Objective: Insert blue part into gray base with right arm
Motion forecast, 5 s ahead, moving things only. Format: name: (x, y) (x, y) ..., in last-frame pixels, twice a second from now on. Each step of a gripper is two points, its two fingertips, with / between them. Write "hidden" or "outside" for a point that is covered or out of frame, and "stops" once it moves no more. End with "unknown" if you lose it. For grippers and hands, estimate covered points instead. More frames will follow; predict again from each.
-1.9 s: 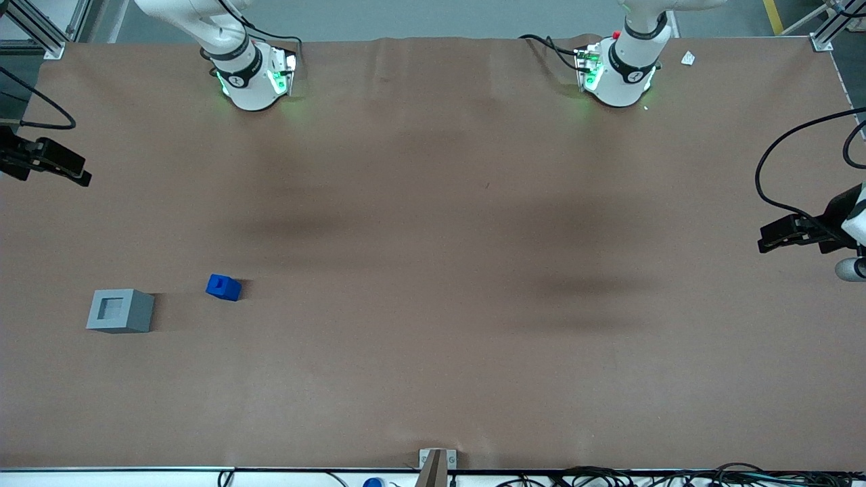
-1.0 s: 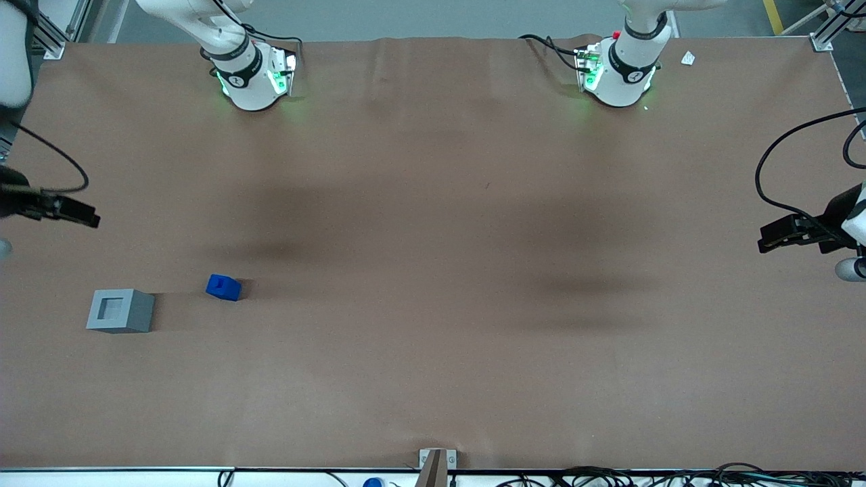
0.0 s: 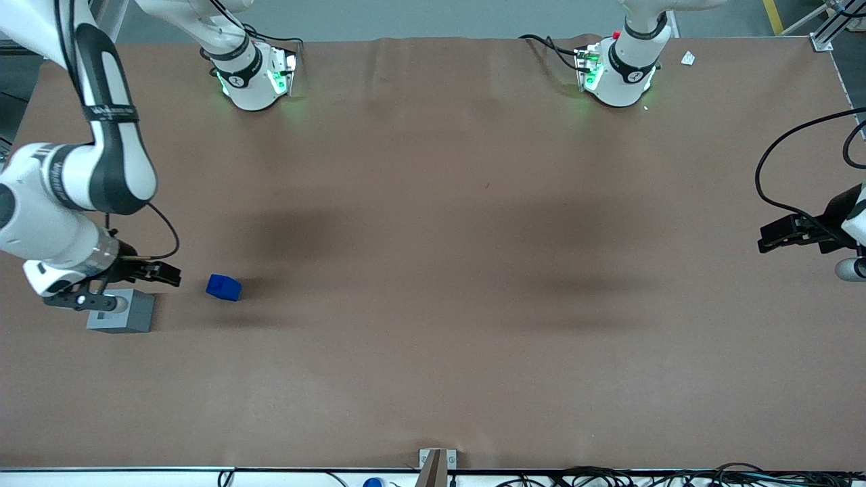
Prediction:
blue part: (225, 287) (225, 287) (225, 287) (225, 287) (225, 287) (223, 287) (191, 294) (130, 301) (105, 297) (86, 294) (99, 296)
gripper: (137, 279)/(178, 282) (169, 283)/(204, 286) (189, 286)/(220, 288) (196, 285)/(225, 287) (206, 285)/(231, 288) (211, 285)/(229, 287) (178, 293)/(197, 296) (108, 299)/(131, 301) (65, 291)/(89, 289) (68, 293)/(92, 291) (84, 295)/(105, 294)

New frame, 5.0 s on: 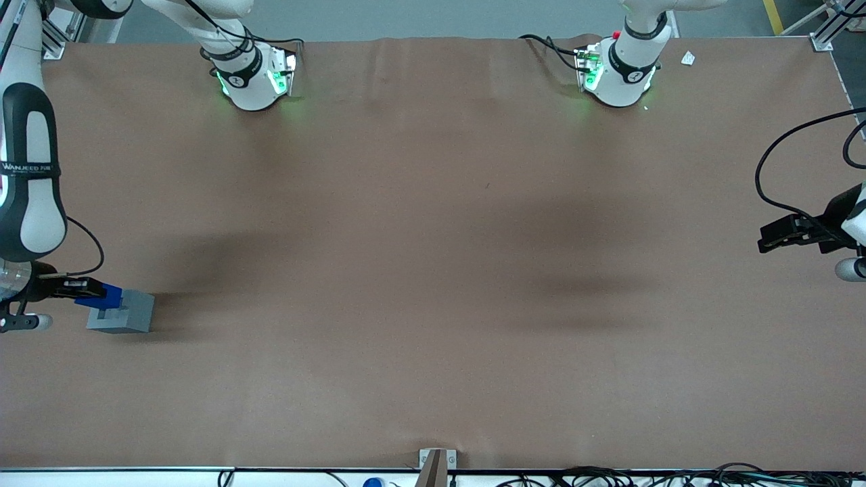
gripper: (84, 295)/(105, 294) (74, 302)/(96, 301) (81, 302)/(102, 301) (82, 302)/(102, 302) (83, 302)/(104, 302) (85, 302)/(106, 302) (85, 302)/(106, 302) (84, 305)/(105, 304) (92, 307)/(112, 306) (83, 307)/(118, 306) (61, 303)/(101, 302)

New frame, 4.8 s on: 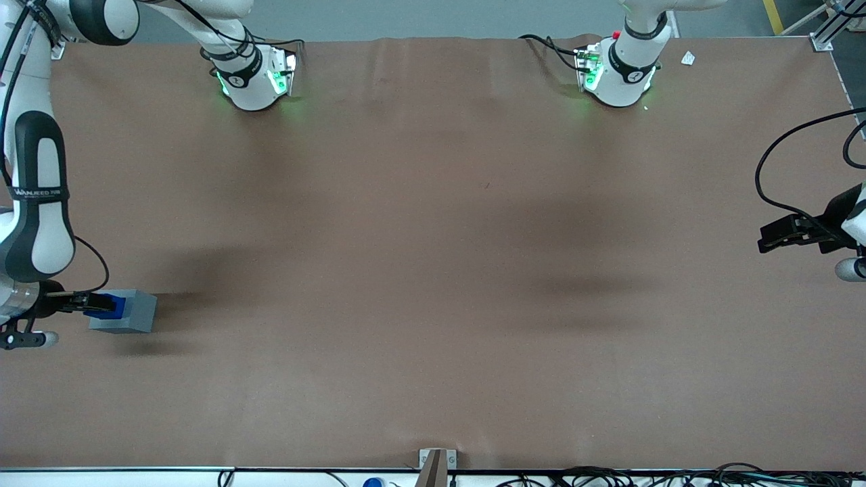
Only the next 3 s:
gripper: (75, 308)/(114, 307) (43, 297)/(85, 297) (29, 271)/(74, 276) (16, 231)/(63, 236) (2, 200)/(54, 204) (26, 168)/(80, 169) (43, 156)/(98, 154)

